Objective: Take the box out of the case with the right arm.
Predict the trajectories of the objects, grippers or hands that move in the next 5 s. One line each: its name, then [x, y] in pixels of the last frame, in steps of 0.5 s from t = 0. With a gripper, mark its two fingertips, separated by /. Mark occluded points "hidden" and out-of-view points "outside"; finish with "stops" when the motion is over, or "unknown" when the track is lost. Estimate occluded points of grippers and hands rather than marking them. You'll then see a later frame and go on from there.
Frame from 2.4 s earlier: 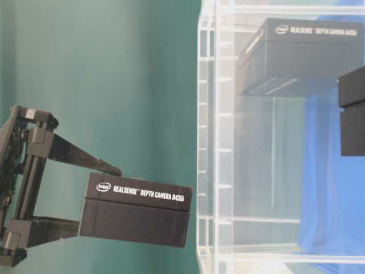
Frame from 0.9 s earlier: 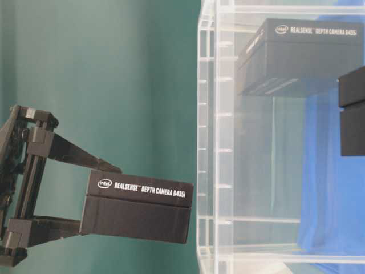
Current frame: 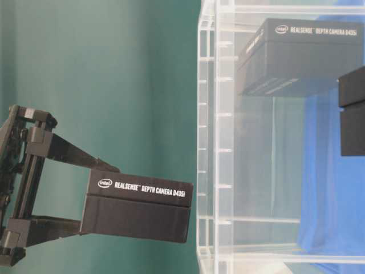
black RealSense box: [137, 205] [132, 208] [110, 220] [92, 235] [150, 241] [279, 252] [328, 255] [344, 251] [345, 251] [349, 253] [351, 253]
robot's right gripper: [100, 225]/[112, 173] [94, 227]/[106, 174] [73, 237]/[88, 175] [24, 270]/[48, 173] outside/[75, 179] outside/[191, 194] outside/[354, 217] outside outside outside outside

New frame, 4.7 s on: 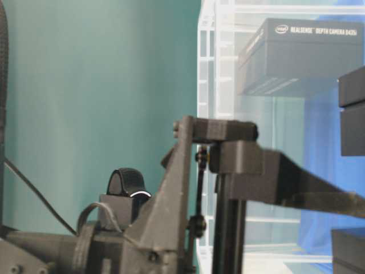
robot's right gripper: outside outside outside/[233, 184] [221, 237]/[219, 116] [200, 47]/outside outside outside outside outside outside outside

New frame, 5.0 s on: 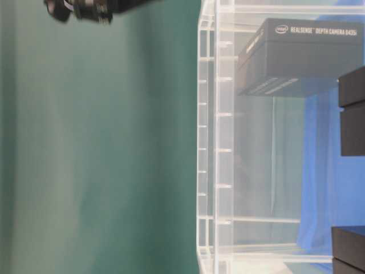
robot's right gripper: outside [177, 87]/[184, 24] [180, 98]/[187, 35] [180, 98]/[187, 35] [181, 98]/[188, 35] [181, 98]/[188, 35] [184, 96]/[190, 32] [209, 98]/[213, 34] [239, 97]/[243, 34] [260, 101]/[264, 37] [261, 92]/[264, 45]

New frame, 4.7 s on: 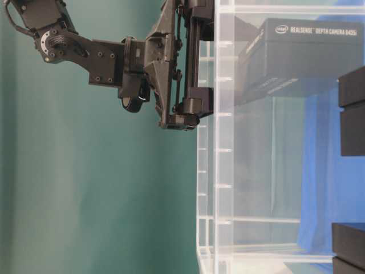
black RealSense box: [301, 58] [301, 57] [274, 55] [246, 52] [202, 51] [157, 51] [139, 51] [139, 51] [139, 51] [139, 49] [138, 46]
robot's right gripper: [259, 101]/[264, 37] [260, 91]/[263, 44] [259, 85]/[260, 38] [204, 84]/[205, 36] [136, 81]/[138, 34] [106, 82]/[109, 34] [106, 81]/[109, 34] [106, 81]/[109, 34] [106, 81]/[109, 34] [106, 81]/[109, 34] [107, 78]/[108, 30]

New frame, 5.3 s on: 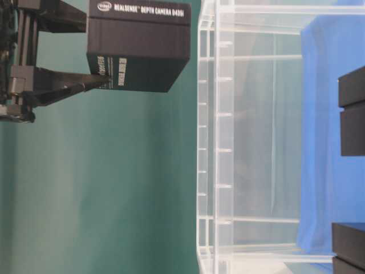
black RealSense box: [137, 43] [129, 20] [115, 9] [135, 2] [245, 1] hidden hidden hidden [350, 1] stops
robot's right gripper: [104, 77]/[106, 28] [90, 52]/outside outside outside outside outside outside outside outside outside outside

